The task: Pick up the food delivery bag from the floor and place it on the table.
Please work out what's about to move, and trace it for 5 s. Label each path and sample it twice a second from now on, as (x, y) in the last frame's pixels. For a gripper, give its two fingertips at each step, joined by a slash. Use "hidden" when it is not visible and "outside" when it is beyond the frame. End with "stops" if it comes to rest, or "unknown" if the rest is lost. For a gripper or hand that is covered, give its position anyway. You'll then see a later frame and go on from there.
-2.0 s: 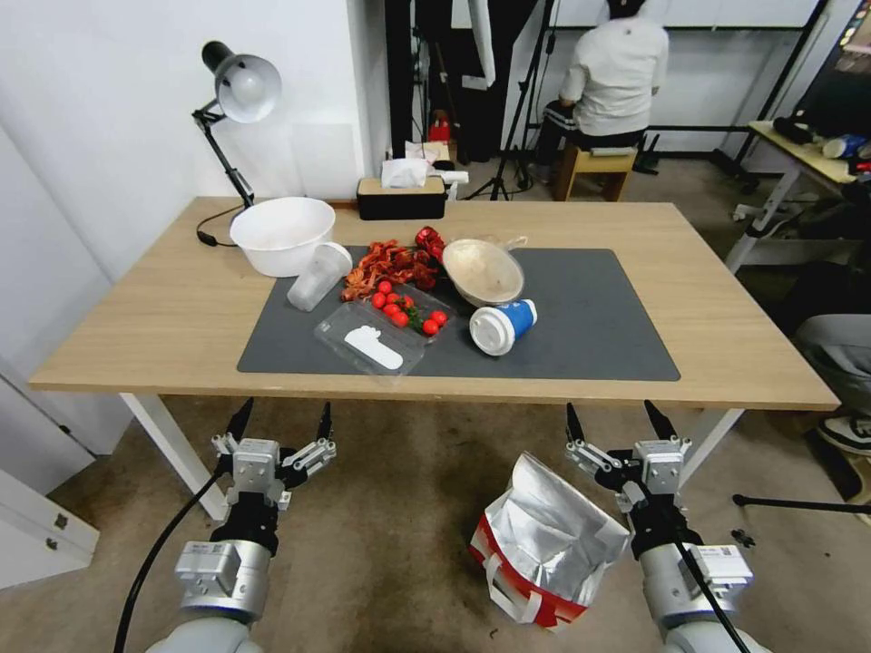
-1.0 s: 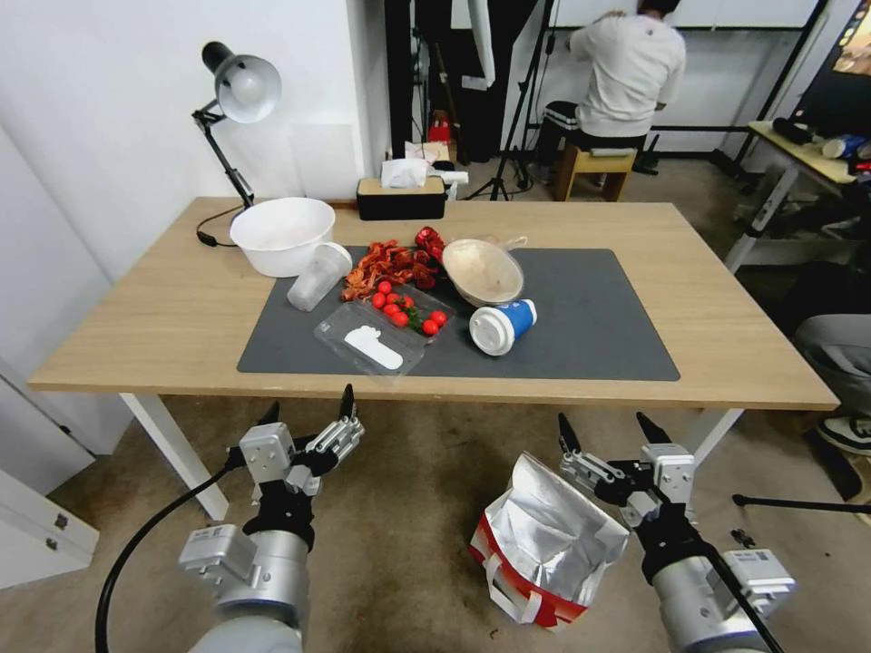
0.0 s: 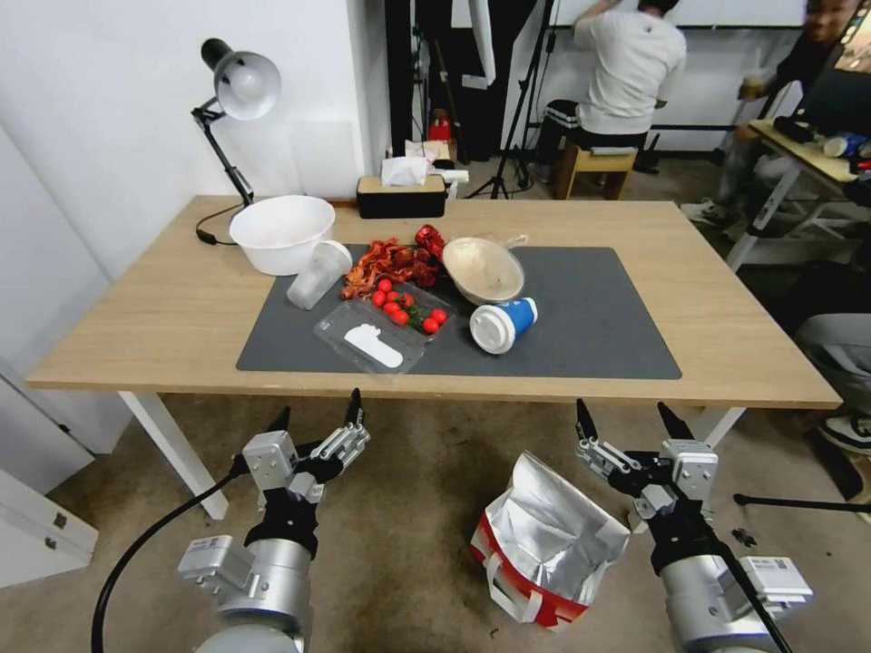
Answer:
red and white insulated delivery bag: (547, 543) (550, 540) (551, 537) (553, 535) (554, 532) (556, 529) (558, 526) (559, 522) (561, 518) (562, 514) (563, 510)

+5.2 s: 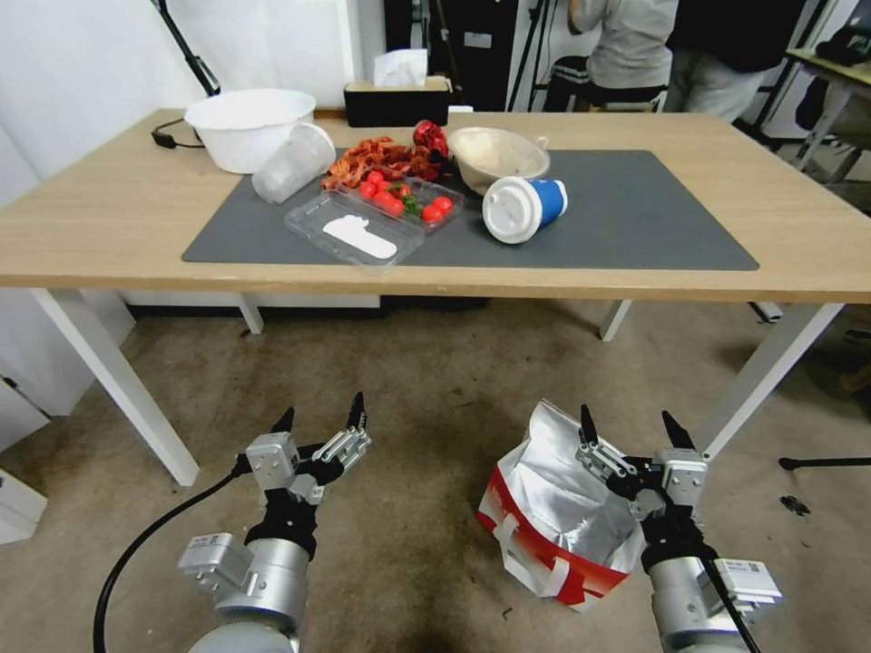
red and white insulated delivery bag: (563, 509) (565, 505) (568, 502) (571, 498) (575, 494) (580, 490) (585, 484) stops

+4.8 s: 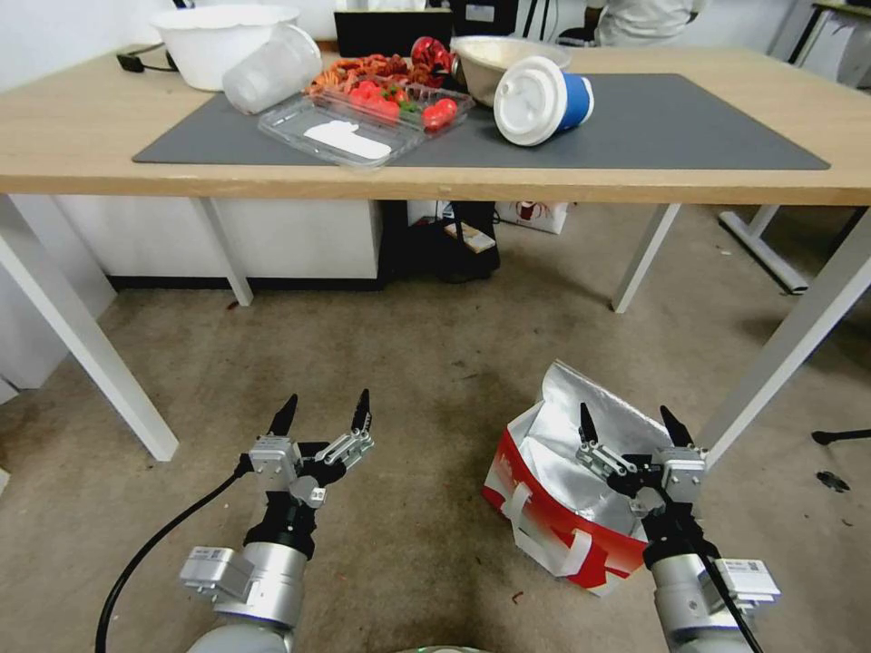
red and white insulated delivery bag: (588, 480) (588, 480) (588, 480) (588, 480) (588, 480) (588, 480) (590, 481) (600, 481) (635, 499) (657, 542) (629, 550)
robot's left gripper: (300, 397)/(368, 391) (304, 395)/(373, 392) (307, 397)/(374, 395) (303, 404)/(370, 400) (299, 410)/(365, 404) (295, 408)/(361, 401) (293, 407)/(360, 400) (292, 406)/(359, 400) (292, 403)/(360, 397) (285, 397)/(354, 390) (279, 390)/(349, 382)
robot's right gripper: (661, 410)/(584, 406) (655, 373)/(589, 398) (655, 351)/(614, 388) (593, 353)/(564, 391) (580, 362)/(559, 402) (572, 378)/(557, 408) (572, 392)/(568, 399) (577, 394)/(577, 394) (594, 401)/(594, 402) (605, 440)/(605, 440) (586, 436)/(586, 436)

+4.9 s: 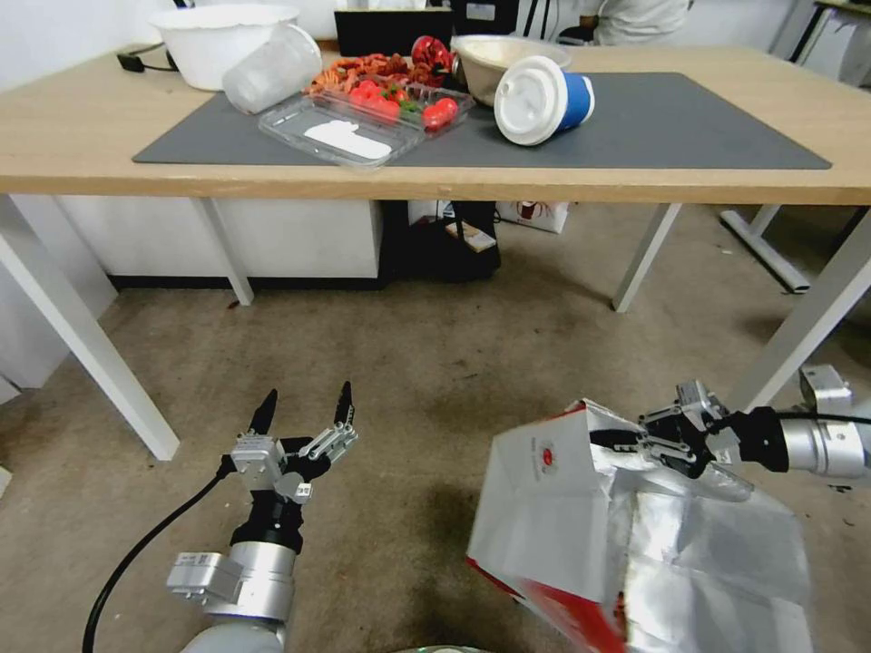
red and white insulated delivery bag: (637, 552) (599, 540) (592, 537) (582, 536) (582, 541) (582, 544) (581, 543) (581, 540) (581, 540) (582, 544) (583, 548)
robot's right gripper: (591, 440)/(591, 440) (565, 419)/(565, 419) (562, 416)/(562, 416) (556, 415)/(556, 415) (555, 422)/(555, 422) (553, 426)/(553, 426) (553, 424)/(553, 424) (553, 420)/(553, 421) (553, 419)/(553, 420) (553, 423)/(553, 423) (552, 427)/(552, 427)

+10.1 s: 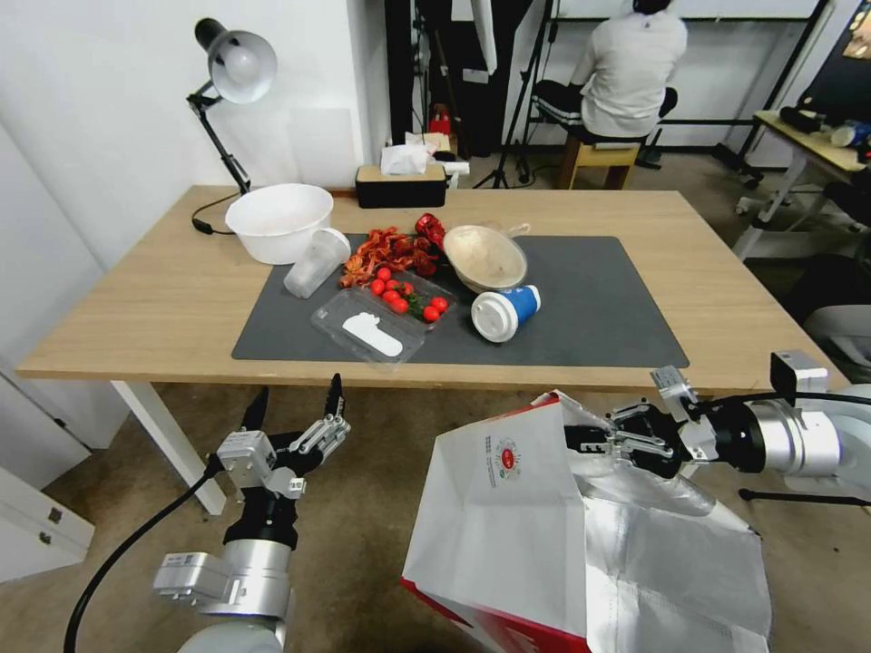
red and white insulated delivery bag: (585, 562) (592, 563) (592, 521) (609, 385) (625, 249) (670, 203) (692, 199) (699, 207) (695, 224) (691, 227) (690, 230)
robot's right gripper: (552, 440)/(552, 440) (558, 441)/(558, 441) (591, 384)/(591, 384) (643, 282)/(643, 282) (736, 68)/(736, 68) (783, 28)/(783, 28) (792, 93)/(792, 93) (796, 121)/(796, 121) (776, 141)/(776, 141) (771, 149)/(771, 149) (790, 149)/(784, 141)

